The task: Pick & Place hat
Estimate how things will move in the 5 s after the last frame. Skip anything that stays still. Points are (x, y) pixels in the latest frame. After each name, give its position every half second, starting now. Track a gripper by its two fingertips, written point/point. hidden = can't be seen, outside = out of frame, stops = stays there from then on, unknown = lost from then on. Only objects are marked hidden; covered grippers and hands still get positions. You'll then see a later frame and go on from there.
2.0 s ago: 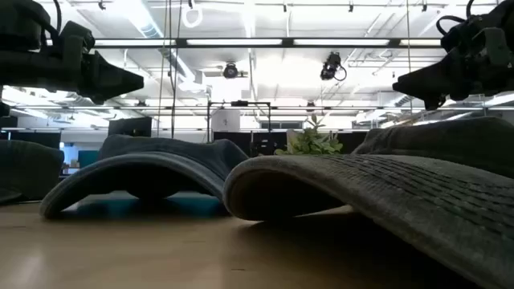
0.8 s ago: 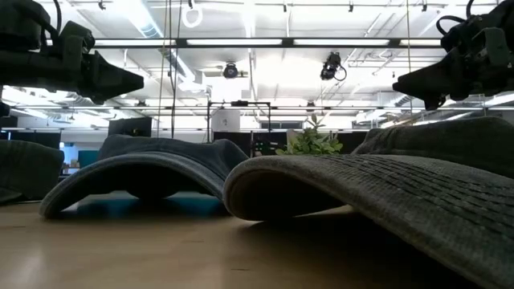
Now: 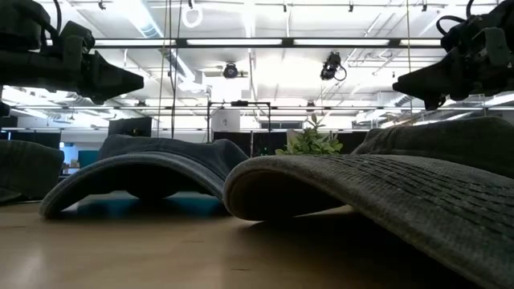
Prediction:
robot's left gripper: (142, 85)/(142, 80) (142, 85)/(142, 80) (142, 85)/(142, 80) (142, 85)/(142, 80) (142, 85)/(142, 80) (143, 83)/(142, 77) (143, 73)/(142, 67) (140, 22)/(133, 11) (164, 64)/(159, 52) (163, 76)/(154, 59) (152, 117)/(143, 100)

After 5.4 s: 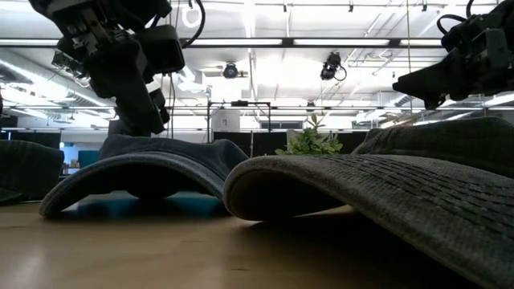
blue denim visor cap: (149, 171) (149, 171) (149, 172) (149, 172) (164, 163) (167, 112) (181, 83) (156, 127) (154, 148) (153, 152) (153, 155)
robot's left gripper: (162, 129)/(153, 112) (168, 147)/(163, 138) (166, 148)/(162, 138) (158, 174)/(153, 168) (171, 142)/(171, 142) (170, 70)/(170, 70) (184, 53)/(184, 52) (168, 97)/(168, 97) (160, 126)/(161, 127) (169, 110)/(175, 113) (185, 70)/(190, 72)
robot's right gripper: (397, 82)/(392, 87) (397, 82)/(392, 87) (397, 82)/(392, 87) (397, 83)/(392, 88) (397, 84)/(392, 89) (397, 86)/(392, 91) (397, 86)/(392, 91) (397, 85)/(392, 91) (396, 85)/(392, 91) (396, 82)/(391, 88) (398, 36)/(391, 46)

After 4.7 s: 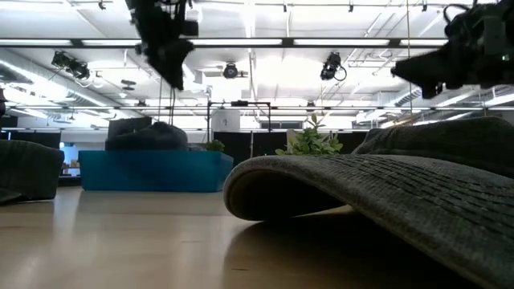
dark navy visor cap: hidden hidden hidden hidden hidden hidden hidden (328, 98) (272, 91) (268, 94) (266, 93)
gray stitched visor cap: (410, 189) (410, 189) (410, 189) (410, 189) (410, 189) (409, 189) (406, 189) (369, 189) stops
robot's left gripper: (176, 86)/(182, 89) (183, 69)/(188, 72) (180, 71)/(186, 74) (181, 72)/(186, 74) (181, 72)/(186, 75) (181, 72)/(186, 75) (181, 72)/(186, 75) (195, 74)/(196, 73) (229, 60)/(227, 60) (254, 81)/(254, 80) (254, 87)/(254, 87)
robot's right gripper: (395, 64)/(390, 69) (394, 17)/(383, 30) (380, 56)/(367, 76) (488, 142)/(470, 157) (432, 143)/(416, 151) (442, 179)/(425, 181) (429, 158)/(426, 159) (321, 79)/(320, 79) (282, 86)/(281, 86) (278, 90)/(277, 90) (277, 87)/(277, 86)

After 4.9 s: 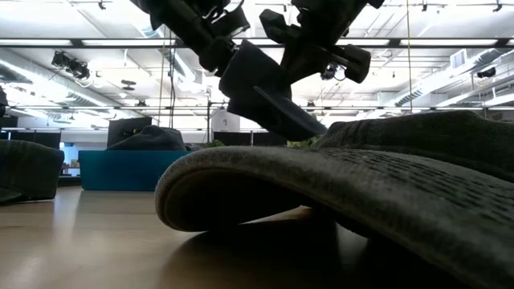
dark navy visor cap: (267, 93) (264, 93) (258, 96) (233, 96) (202, 95) (172, 95) (158, 104) (155, 121) (154, 133) (154, 137) (154, 137)
robot's left gripper: (255, 87)/(254, 88) (248, 94)/(247, 94) (244, 98)/(244, 98) (220, 79)/(220, 79) (174, 76)/(173, 76) (185, 57)/(185, 57) (176, 61)/(176, 61) (177, 87)/(177, 87) (182, 106)/(180, 106) (183, 105)/(181, 107) (187, 96)/(187, 100)
robot's right gripper: (277, 87)/(277, 86) (274, 85)/(274, 84) (270, 81)/(268, 80) (274, 82)/(264, 78) (279, 86)/(269, 83) (279, 86)/(269, 84) (279, 86)/(269, 84) (279, 86)/(269, 84) (279, 86)/(269, 84) (279, 86)/(270, 84) (283, 95)/(279, 95)

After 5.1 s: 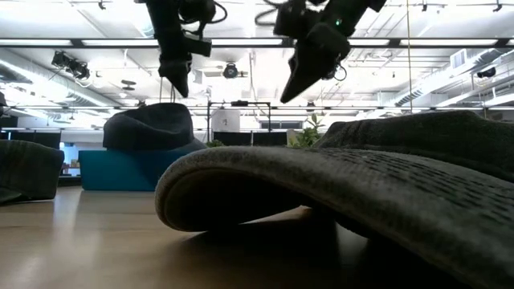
robot's left gripper: (187, 92)/(186, 96) (185, 81)/(185, 85) (181, 83)/(181, 87) (181, 83)/(181, 87) (180, 83)/(181, 87) (181, 84)/(182, 87) (183, 85)/(184, 88) (183, 85)/(184, 88) (183, 85)/(184, 88) (195, 85)/(195, 84) (200, 81)/(198, 80)
robot's right gripper: (285, 101)/(283, 102) (295, 164)/(294, 162) (295, 176)/(295, 176) (303, 123)/(303, 123) (365, 90)/(365, 90) (400, 140)/(400, 140) (375, 153)/(375, 152) (379, 153)/(375, 150) (341, 89)/(340, 91) (335, 38)/(335, 57) (486, 22)/(446, 94)

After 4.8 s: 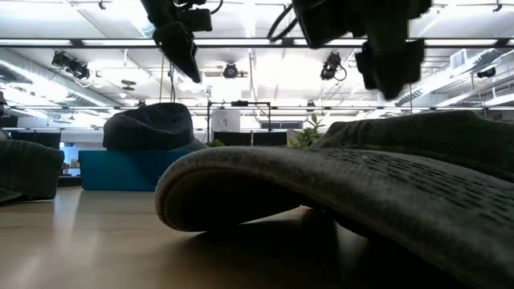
olive brown visor cap: hidden hidden hidden hidden (410, 184) (410, 184) (400, 184) stops
gray stitched visor cap: (369, 189) (369, 189) (376, 179) (388, 162) (388, 84) (396, 113) (393, 148) (390, 153) stops
translucent orange bin: hidden hidden hidden (411, 173) (411, 173) (411, 173) (403, 173) stops
robot's left gripper: (199, 82)/(197, 81) (198, 81)/(196, 81) (197, 82)/(195, 81) (197, 82)/(195, 81) (199, 81)/(196, 80) (200, 81)/(198, 80) (204, 78)/(202, 78) (204, 78)/(202, 78) (205, 78)/(203, 77) (162, 78)/(157, 74) (66, 95)/(64, 92)
robot's right gripper: (387, 55)/(391, 95) (487, 61)/(417, 109) outside/(429, 177) (475, 168)/(470, 170) (414, 59)/(413, 59) (422, 90)/(421, 90) (411, 140)/(411, 140) (401, 143)/(393, 138) (388, 113)/(378, 106) (319, 73)/(317, 74) (315, 71)/(313, 74)

